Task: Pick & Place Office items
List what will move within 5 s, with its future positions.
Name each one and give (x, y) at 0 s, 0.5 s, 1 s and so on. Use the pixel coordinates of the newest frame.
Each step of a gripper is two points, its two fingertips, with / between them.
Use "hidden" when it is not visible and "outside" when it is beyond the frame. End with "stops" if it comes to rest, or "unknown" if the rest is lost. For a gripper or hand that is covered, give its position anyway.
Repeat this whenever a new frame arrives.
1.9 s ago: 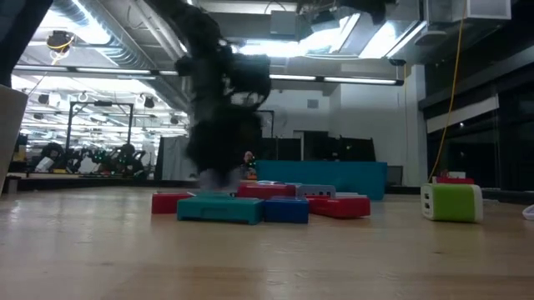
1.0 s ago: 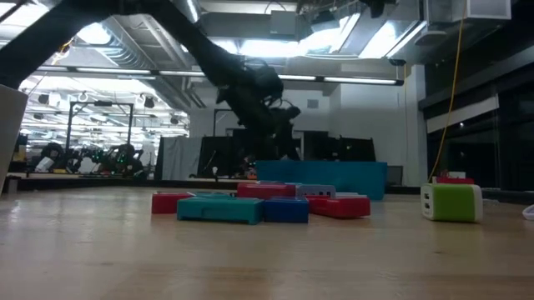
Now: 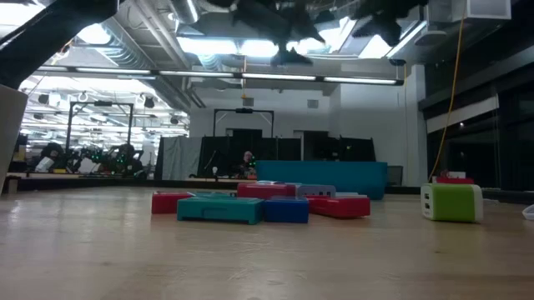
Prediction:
green and white USB charger: (451, 203) (451, 203) (451, 203) (451, 203) (451, 202) (450, 202) (450, 202) (428, 198) (365, 163) hidden hidden
robot's left gripper: (314, 62)/(325, 42) outside outside (182, 40)/(190, 13) (185, 38)/(193, 10) (187, 41)/(195, 13) (188, 49)/(196, 23) (190, 49)/(198, 22) stops
robot's right gripper: (352, 23)/(354, 39) (339, 21)/(345, 43) (323, 40)/(333, 61) (394, 97)/(399, 116) (423, 131)/(419, 150) (441, 165)/(432, 176) (456, 201)/(449, 210) (434, 213)/(436, 216) (360, 169)/(366, 177) (314, 135)/(321, 142) (324, 146)/(333, 150)

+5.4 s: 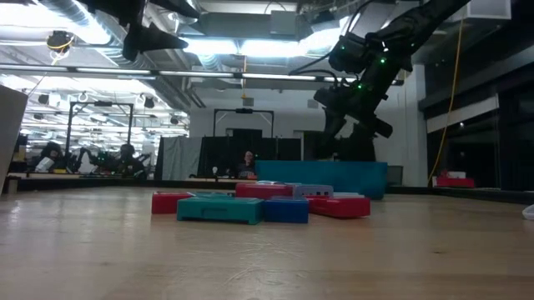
red charger block: (264, 194) (264, 194) (264, 194) (264, 194) (266, 193) (276, 187) (287, 186) (307, 167) (331, 122) hidden hidden
blue-gray multi-port charger: (313, 194) (313, 194) (313, 194) (313, 194) (313, 194) (314, 194) (318, 194) (328, 194) stops
flat white case: (344, 200) (344, 200) (344, 200) (344, 200) (344, 200) (345, 200) (352, 200) (372, 201) stops
robot's left gripper: (191, 46)/(200, 20) (215, 91)/(225, 61) (219, 137)/(206, 127) (265, 148)/(251, 143) (271, 173)/(260, 168) (270, 195)/(260, 195) (274, 195)/(270, 194) (294, 182)/(296, 176) (336, 108)/(340, 99) (289, 137)/(293, 133) (293, 135)/(303, 124)
robot's right gripper: (323, 146)/(343, 154) (317, 141)/(337, 152) (315, 139)/(334, 151) (312, 137)/(330, 149) (309, 135)/(327, 148) (308, 134)/(326, 147) (307, 133)/(325, 146) (287, 91)/(301, 111) outside/(341, 17) outside outside/(368, 1)

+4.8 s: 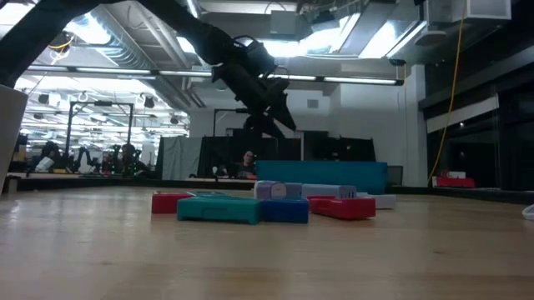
lavender-gray charger: (285, 191) (285, 191) (285, 191) (285, 191) (285, 191) (301, 171) (324, 140) hidden hidden hidden hidden
robot's left gripper: (285, 137)/(295, 129) (282, 152)/(291, 145) (268, 159)/(290, 152) (268, 183)/(294, 177) (263, 205)/(289, 203) (273, 200)/(291, 195) (332, 126)/(345, 114) (331, 151)/(343, 142) (332, 153)/(349, 137) (319, 134)/(318, 125) (292, 164)/(269, 161)

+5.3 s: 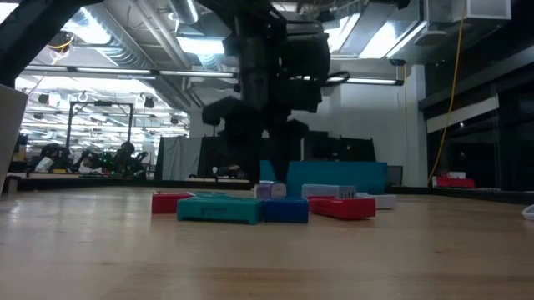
small purple and white charger: (270, 192) (271, 192) (270, 192) (317, 126) hidden hidden hidden hidden hidden hidden hidden
robot's left gripper: (281, 182)/(256, 182) (287, 194)/(270, 194) (278, 202)/(270, 202) (329, 129)/(329, 127) (316, 134)/(320, 132) (311, 165)/(317, 163) (328, 134)/(335, 127) (326, 115)/(322, 109) (325, 145)/(312, 135) (345, 157)/(323, 155) (325, 190)/(302, 192)

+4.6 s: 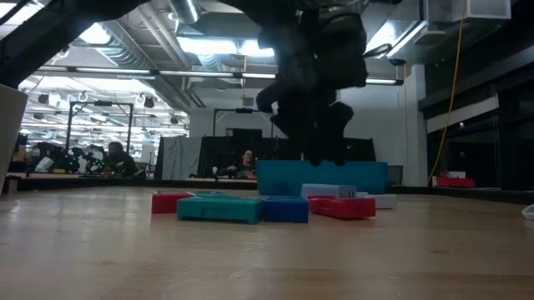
blue-gray multi-port charger: (329, 194) (328, 194) (327, 194) (333, 173) (343, 142) hidden hidden hidden hidden hidden hidden
robot's left gripper: (340, 162)/(319, 161) (332, 189)/(310, 192) (325, 205)/(311, 206) (327, 193)/(324, 193) (345, 136)/(347, 133) (329, 135)/(336, 132) (336, 131)/(347, 125) (353, 39)/(363, 21) outside (244, 19)/outside (231, 33)/(237, 10)
robot's right gripper: outside outside outside outside outside outside outside outside outside outside/(353, 12) (322, 55)/(344, 68)

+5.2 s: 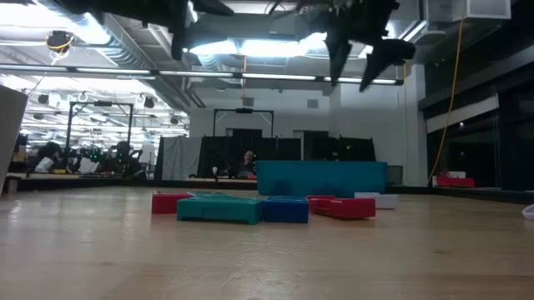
flat teal case: (219, 209) (219, 209) (219, 209) (219, 209) (219, 209) (219, 209) (219, 209) (231, 173) (256, 102) hidden hidden
robot's left gripper: (229, 37)/(235, 15) (218, 55)/(225, 35) (166, 122)/(169, 98) (183, 124)/(161, 94) (244, 171)/(215, 154) (233, 196)/(214, 188) (229, 210)/(212, 205) (225, 222)/(223, 219) (255, 82)/(252, 51) outside outside
robot's right gripper: (334, 85)/(362, 92) (349, 103)/(380, 106) (349, 111)/(377, 114) (321, 104)/(348, 113) (310, 90)/(336, 103) (307, 88)/(329, 100) (300, 83)/(321, 98) (291, 77)/(313, 94) (283, 73)/(302, 92) (276, 67)/(293, 86) (268, 59)/(285, 80)

